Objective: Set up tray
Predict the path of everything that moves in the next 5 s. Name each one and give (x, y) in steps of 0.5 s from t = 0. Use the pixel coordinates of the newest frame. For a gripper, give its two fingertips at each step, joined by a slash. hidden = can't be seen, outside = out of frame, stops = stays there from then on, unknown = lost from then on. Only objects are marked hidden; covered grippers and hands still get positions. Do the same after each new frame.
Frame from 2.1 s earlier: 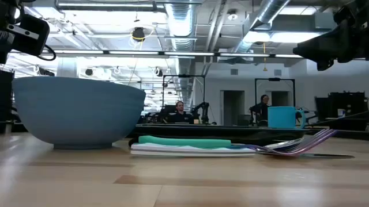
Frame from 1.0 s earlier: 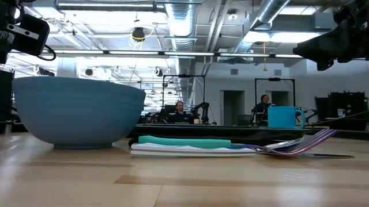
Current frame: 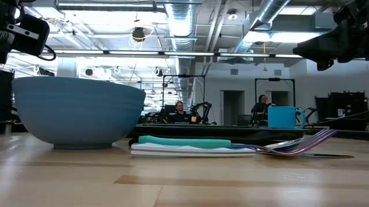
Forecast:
robot's left gripper: outside outside outside outside (66, 16)/(60, 11) (79, 25)/(76, 21) (82, 18)/(78, 14) stops
robot's right gripper: (297, 47)/(293, 52) (297, 47)/(293, 52) (297, 47)/(293, 49) outside (298, 5)/(300, 11) (297, 10)/(300, 14) (300, 50)/(304, 51) (284, 78)/(287, 79) (293, 88)/(296, 89) (299, 96)/(302, 97) (299, 104)/(302, 104)

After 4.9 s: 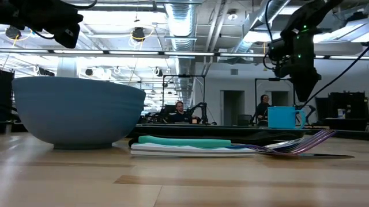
blue mug: (285, 117) (285, 117) (285, 117) (285, 117) (285, 117) (280, 109) (257, 90) (249, 102) (248, 111) (246, 113) (247, 115)
robot's right gripper: (301, 102)/(304, 103) (297, 106)/(300, 106) (296, 115)/(300, 115) (297, 115)/(299, 115) (298, 115)/(300, 115) (291, 102)/(293, 102) (269, 85)/(270, 86) (258, 99)/(259, 99) (258, 107)/(259, 107) (256, 107)/(257, 107) (258, 111)/(259, 111)

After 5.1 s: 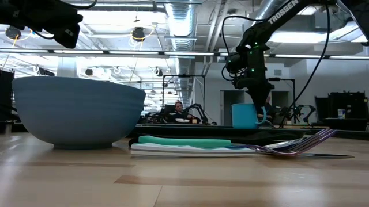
robot's left gripper: (82, 17)/(78, 14) (82, 17)/(78, 14) (82, 17)/(78, 14) (82, 17)/(78, 14) (82, 17)/(78, 14) (89, 23)/(86, 20) (101, 51)/(100, 48) (95, 50)/(94, 47) (91, 63)/(90, 63) (79, 70)/(77, 70) (71, 80)/(68, 80)
robot's right gripper: (258, 111)/(259, 111) (257, 111)/(259, 111) (257, 111)/(259, 111) (260, 111)/(263, 110) (262, 107)/(264, 107) (232, 73)/(236, 75) (230, 42)/(233, 47) (240, 44)/(240, 51) (245, 56)/(244, 60) (246, 61)/(246, 65) (251, 69)/(250, 72)

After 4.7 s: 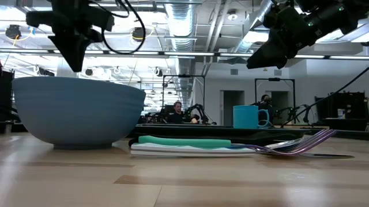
robot's left gripper: (78, 74)/(76, 73) (68, 81)/(61, 80) (82, 64)/(79, 60) (94, 92)/(91, 91) (83, 107)/(79, 106) (85, 120)/(79, 121) (78, 130)/(71, 131) (81, 129)/(76, 131) (79, 130)/(76, 131) (78, 130)/(78, 130) (77, 124)/(77, 124)
robot's right gripper: (247, 63)/(247, 67) (251, 69)/(250, 72) stops

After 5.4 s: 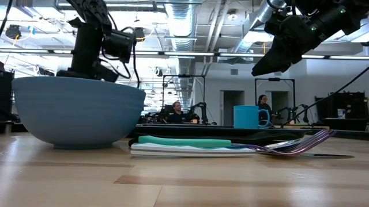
lavender plate: hidden (100, 88) (131, 75) (170, 84) (191, 100) (200, 105) (204, 113) (206, 121) (211, 122) (217, 122) (219, 123)
robot's left gripper: (75, 111)/(75, 112) (94, 86)/(94, 86) (130, 67)/(130, 67) (172, 78)/(172, 78) (192, 98)/(192, 99) (200, 103)/(200, 103) (200, 109)/(200, 109) (202, 126)/(202, 126) (205, 127)/(205, 127) (209, 126)/(208, 126) (209, 126)/(208, 127)

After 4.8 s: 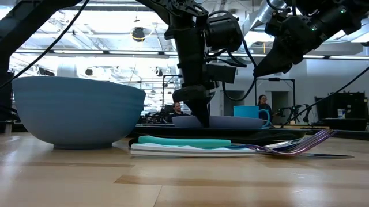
robot's left gripper: (209, 126)/(208, 127) (209, 125)/(208, 127) (206, 125)/(203, 129) (193, 95)/(190, 96) (157, 33)/(152, 26) (123, 41)/(119, 34) (101, 69)/(91, 63) (100, 94)/(91, 91) (98, 94)/(89, 90) (99, 94)/(91, 91) (100, 96)/(93, 93)

